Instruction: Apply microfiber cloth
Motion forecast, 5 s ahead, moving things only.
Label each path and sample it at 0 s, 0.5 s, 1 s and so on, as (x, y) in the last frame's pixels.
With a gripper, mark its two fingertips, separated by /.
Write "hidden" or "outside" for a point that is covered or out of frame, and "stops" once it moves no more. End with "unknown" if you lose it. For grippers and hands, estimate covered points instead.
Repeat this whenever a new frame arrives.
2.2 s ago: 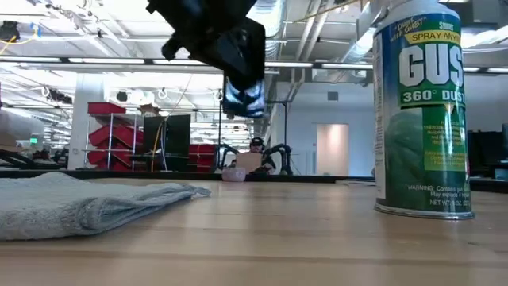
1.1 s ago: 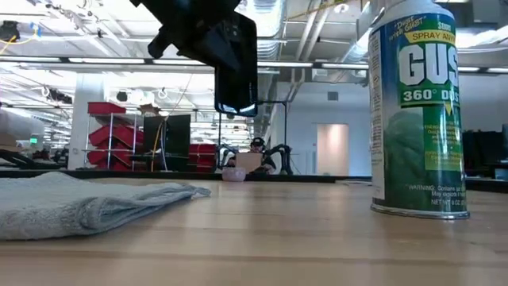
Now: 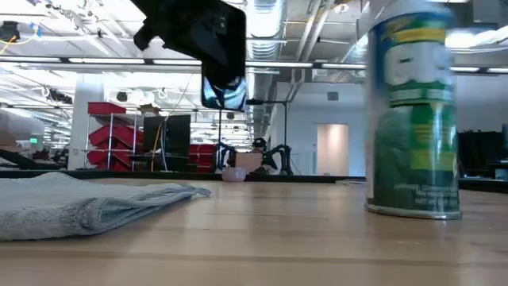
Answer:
black smartphone: (223, 57) (175, 39) (149, 38) (154, 50) (158, 62) (160, 69) (162, 72) (163, 75) (163, 75) (167, 75) (173, 67)
grey microfiber cloth: (79, 204) (79, 204) (79, 204) (79, 204) (79, 204) (79, 204) (78, 203) (77, 202) (86, 194) (143, 157) (162, 108)
left gripper: (225, 64)/(226, 60) (176, 41)/(179, 39) (151, 42)/(154, 40) (155, 56)/(158, 54) (160, 70)/(163, 68) (162, 77)/(165, 75) (163, 81)/(166, 78) (164, 84)/(167, 82) (165, 84)/(167, 82) (168, 79)/(171, 76) (175, 70)/(177, 68)
right gripper: outside outside outside outside (137, 107)/(179, 110) (138, 127)/(175, 128) (139, 160)/(168, 158) (141, 193)/(160, 188) (158, 187)/(166, 184) (190, 104)/(198, 102) (191, 60)/(198, 58)

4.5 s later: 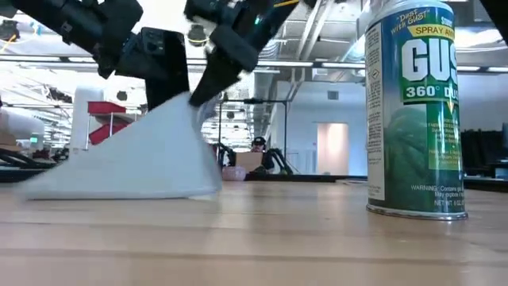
black smartphone: (167, 75) (173, 67) (177, 61) (180, 57) (182, 53) (181, 51) (178, 52) (179, 53) (180, 55) stops
grey microfiber cloth: (143, 157) (162, 108) (170, 81) (171, 67) (172, 52) (175, 70) (179, 108) (179, 101) (179, 83) (179, 65) (211, 86)
left gripper: (168, 79)/(171, 76) (175, 70)/(177, 68) (179, 65)/(181, 62) (180, 62)/(183, 59) (182, 58)/(184, 56) (182, 57)/(184, 54) (180, 56)/(182, 53) (180, 58)/(182, 55) (180, 61)/(183, 58) (181, 64)/(183, 61) (179, 65)/(181, 63)
right gripper: (190, 104)/(198, 102) (191, 60)/(198, 58) (189, 36)/(196, 34) (185, 25)/(192, 24) (180, 14)/(187, 14) (182, 30)/(189, 30) (188, 63)/(195, 63) (188, 57)/(195, 57) (186, 40)/(193, 40) (184, 23)/(191, 23) (213, 42)/(220, 41)

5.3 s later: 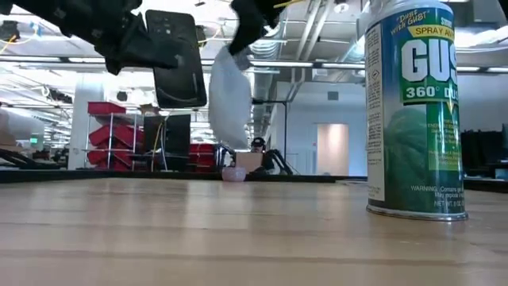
black smartphone: (176, 60) (175, 62) (179, 65) (179, 68) (182, 68) (182, 69) (184, 72) (187, 71) stops
grey microfiber cloth: (230, 98) (327, 114) (343, 160) (333, 158) (337, 133) (367, 171) (370, 175) stops
green and blue air duster can: (413, 100) (413, 100) (413, 100) (413, 100) (413, 100) (413, 100) (413, 100) (400, 100) (358, 99) (332, 99) (310, 99)
left gripper: (178, 66)/(180, 64) (176, 70)/(179, 68) (185, 71)/(187, 69) (182, 75)/(184, 72) (185, 75)/(187, 72) (185, 76)/(187, 74) (187, 80)/(189, 77) (189, 78)/(191, 75) stops
right gripper: (230, 53)/(237, 52) (323, 64)/(329, 62) (356, 110)/(362, 110) (337, 107)/(343, 106) (344, 80)/(363, 85) (338, 85)/(367, 87) (398, 86)/(423, 87) (430, 92)/(443, 92) (396, 69)/(404, 68) (379, 89)/(386, 90) (360, 117)/(368, 120)

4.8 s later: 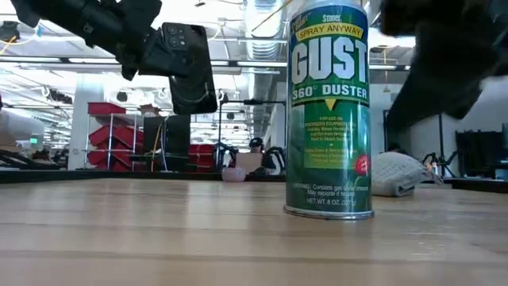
black smartphone: (190, 68) (189, 68) (192, 56) (190, 55) (188, 53) (209, 45) (238, 30) (250, 26) (256, 25) stops
green and blue air duster can: (329, 99) (283, 98) (263, 102) stops
left gripper: (191, 75)/(193, 72) (190, 75)/(193, 72) (193, 64)/(194, 60) (190, 57)/(190, 59) (187, 51)/(186, 58) (207, 40)/(205, 49) (236, 25)/(234, 34) (247, 21)/(246, 29) (253, 20)/(251, 28) stops
right gripper: (386, 129)/(392, 130) (322, 100)/(331, 104) (302, 96)/(309, 101) (290, 77)/(295, 82) (278, 59)/(281, 64) (275, 53)/(279, 60) (273, 27)/(279, 52) (273, 14)/(278, 47) (270, 8)/(275, 43) (259, 7)/(264, 42) (262, 7)/(266, 40)

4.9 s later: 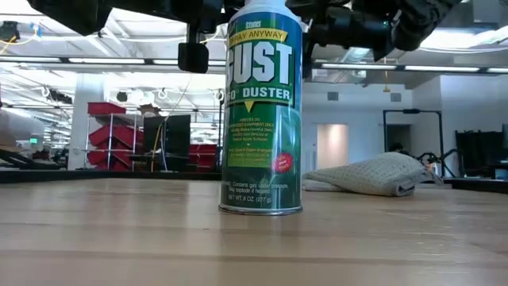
left gripper: (252, 17)/(250, 26) (251, 17)/(249, 26) (251, 17)/(249, 26) (252, 16)/(251, 25) (253, 15)/(251, 24) (252, 14)/(251, 23) (252, 13)/(250, 22) (252, 13)/(250, 22) (252, 13)/(250, 22) (251, 8)/(249, 26) (251, 2)/(248, 31)
right gripper: (262, 7)/(266, 41) (262, 8)/(266, 40) (262, 8)/(266, 40) (263, 8)/(267, 38) (263, 7)/(267, 36) (260, 9)/(262, 29) (257, 11)/(257, 24) stops

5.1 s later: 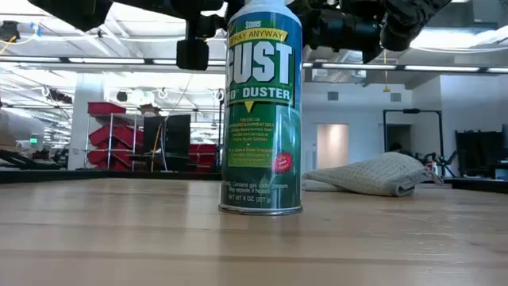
black smartphone: (256, 20) (266, 16) (305, 17) (352, 16) (330, 30) (317, 33) (315, 35) stops
left gripper: (251, 1)/(248, 31) (233, 0)/(244, 7) outside outside outside outside outside (252, 0)/(255, 3) (243, 0)/(249, 2) (257, 0)/(261, 5) (272, 0)/(273, 8)
right gripper: (259, 15)/(258, 23) (264, 16)/(268, 23) (304, 20)/(310, 17) (356, 14)/(355, 11) (337, 26)/(335, 23) (325, 30)/(323, 27) (323, 34)/(321, 30) (322, 36)/(320, 32) stops

